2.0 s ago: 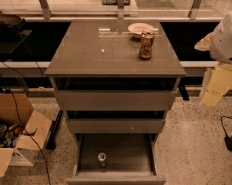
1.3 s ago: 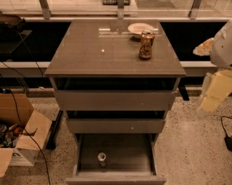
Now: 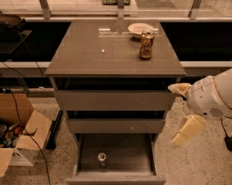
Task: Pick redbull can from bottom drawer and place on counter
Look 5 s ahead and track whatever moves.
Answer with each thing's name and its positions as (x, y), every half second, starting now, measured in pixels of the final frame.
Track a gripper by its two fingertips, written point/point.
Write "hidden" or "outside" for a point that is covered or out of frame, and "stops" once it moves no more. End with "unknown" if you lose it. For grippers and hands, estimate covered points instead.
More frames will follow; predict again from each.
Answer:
robot gripper: (169, 88)/(172, 146) (160, 99)/(161, 154) (150, 113)/(148, 165) (143, 128)/(140, 173) (140, 133)/(135, 174) (135, 133)/(129, 172) (127, 132)/(120, 169) (121, 136)/(114, 168) (119, 140)/(111, 169) (117, 140)/(109, 169) (113, 141)/(104, 168)

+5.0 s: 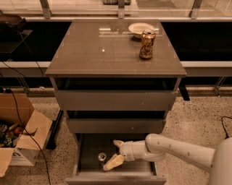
silver and blue Red Bull can: (103, 160) (103, 160) (103, 160) (103, 160) (103, 160) (102, 160) (101, 160) (105, 148) (108, 138) (109, 126) (108, 107)
robot gripper: (113, 141)/(104, 168) (109, 143)/(98, 168) (107, 143)/(94, 168) (109, 144)/(94, 167) (106, 148)/(95, 164) (101, 153)/(96, 162) (98, 154)/(95, 162) (103, 142)/(100, 149) (106, 131)/(104, 140) (107, 118)/(106, 130) (105, 99)/(105, 113)

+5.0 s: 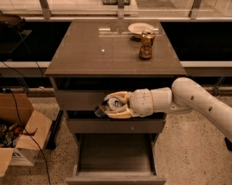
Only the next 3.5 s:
silver and blue Red Bull can: (108, 107) (107, 105) (105, 98) (103, 81) (103, 61) (104, 48) (107, 44) (109, 46)
robot gripper: (105, 99)/(105, 113) (104, 96)/(105, 110) (102, 89)/(103, 104) (100, 72)/(101, 87) (100, 52)/(101, 67) (101, 39)/(101, 54) (104, 35)/(103, 49) (106, 37)/(105, 50)

